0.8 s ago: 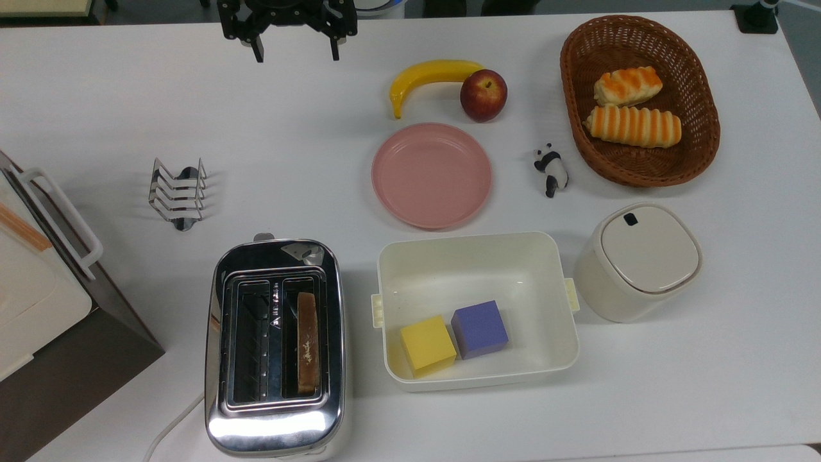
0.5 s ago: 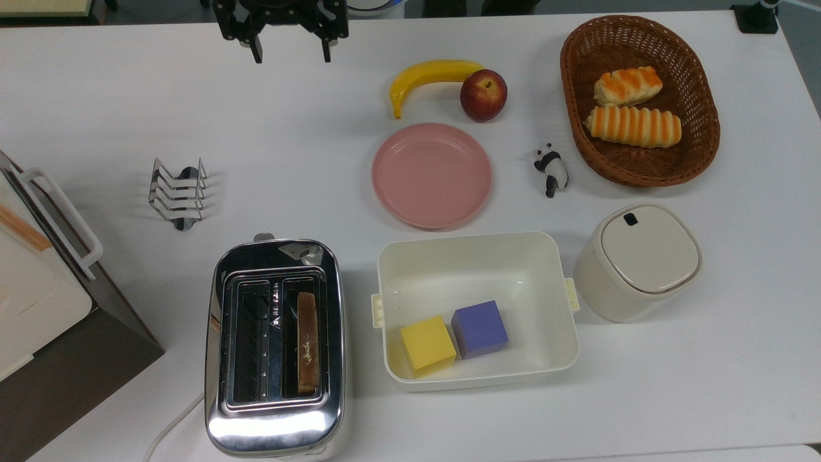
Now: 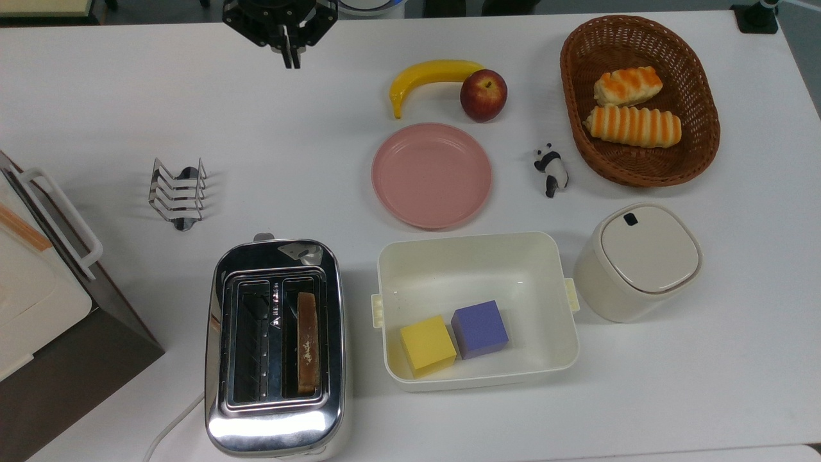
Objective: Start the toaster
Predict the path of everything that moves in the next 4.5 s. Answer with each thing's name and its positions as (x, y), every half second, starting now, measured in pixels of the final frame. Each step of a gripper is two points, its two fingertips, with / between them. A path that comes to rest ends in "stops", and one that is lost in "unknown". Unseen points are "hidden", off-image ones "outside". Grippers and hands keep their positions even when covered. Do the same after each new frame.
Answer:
gripper: (290, 64)/(298, 64) (280, 105)/(280, 105) (254, 179)/(255, 179) (260, 232)/(260, 232) (269, 256)/(270, 256) (273, 263)/(274, 263) (270, 260)/(271, 260) (269, 203)/(269, 203) (311, 153)/(312, 153) (302, 100)/(313, 100)

